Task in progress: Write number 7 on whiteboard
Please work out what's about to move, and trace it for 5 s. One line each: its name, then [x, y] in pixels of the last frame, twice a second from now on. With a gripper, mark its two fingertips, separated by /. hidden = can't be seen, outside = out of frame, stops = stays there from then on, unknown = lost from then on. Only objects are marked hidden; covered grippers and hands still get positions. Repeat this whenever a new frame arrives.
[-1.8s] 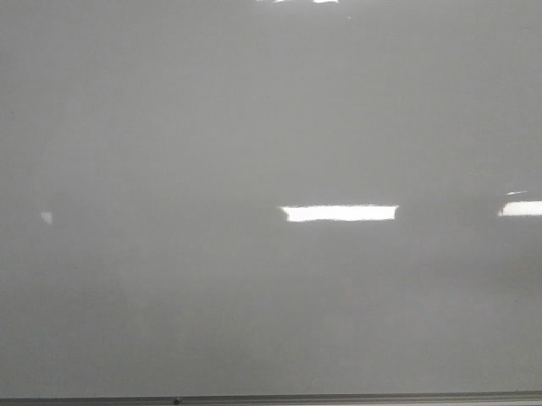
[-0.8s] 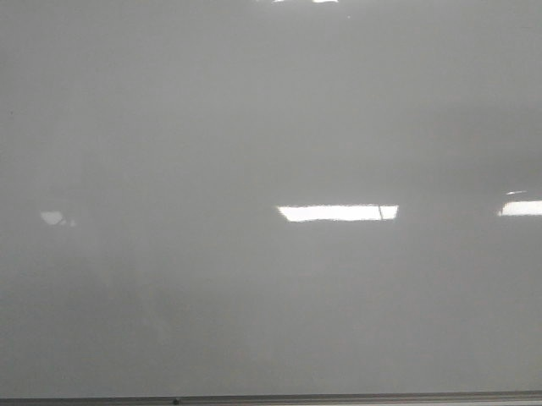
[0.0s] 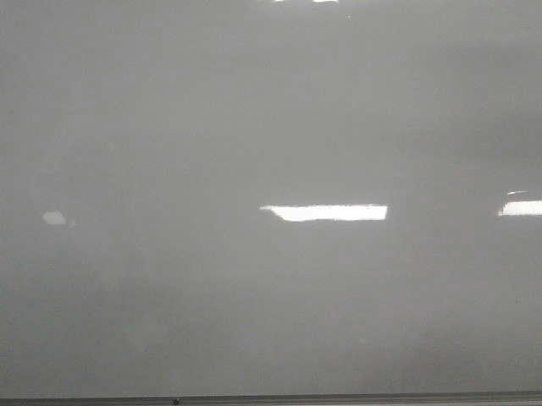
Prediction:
whiteboard marker with taped red piece: hidden hidden hidden hidden hidden hidden hidden [69, 56] [226, 146] [239, 156] [246, 163]
left gripper: outside outside outside outside outside outside outside [50, 118]/[66, 94] [174, 223]/[196, 199] [189, 233]/[213, 208] [197, 241]/[223, 214]
right gripper: outside outside outside outside outside outside outside outside [490, 151]/[463, 92] [381, 154]/[352, 106] [320, 155]/[290, 115]

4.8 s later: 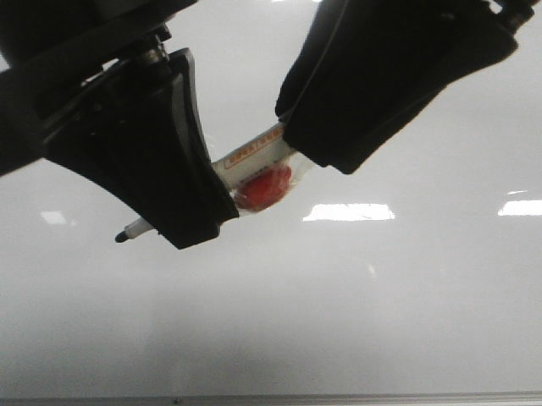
whiteboard marker with taped red piece: [246, 162] [246, 165] [372, 103] [362, 61] [350, 20] [385, 41] [380, 131] [371, 97] [364, 68] [361, 65] [357, 66]
left gripper: [197, 239]/[223, 213] [196, 244]/[223, 215] [8, 68]/[26, 41] outside outside outside outside outside [165, 87]/[191, 46] [321, 143]/[351, 93] [327, 150]/[349, 111]
right gripper: [320, 156]/[290, 114] [320, 154]/[290, 117] [449, 89]/[415, 60] [421, 55]/[397, 35] [390, 21]/[377, 10] [422, 39]/[410, 23] [413, 129]/[401, 113] [457, 84]/[420, 58] [492, 45]/[435, 12] [491, 44]/[433, 8] [499, 45]/[443, 12]

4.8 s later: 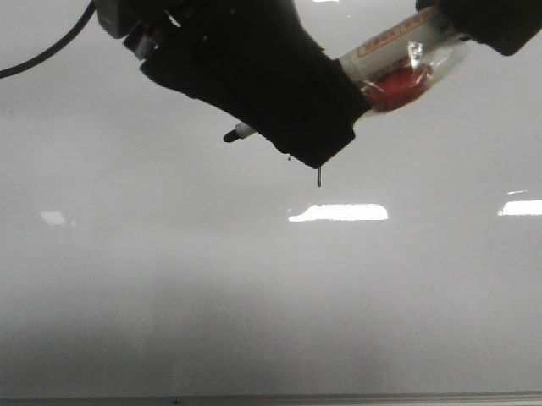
whiteboard marker with taped red piece: [361, 64] [350, 70] hidden hidden hidden hidden hidden hidden hidden hidden hidden
left gripper: [333, 150]/[354, 110] [317, 151]/[339, 112] outside outside outside outside outside outside outside outside outside
right gripper: [491, 43]/[433, 8] [514, 48]/[461, 19] outside outside outside outside outside outside outside outside outside

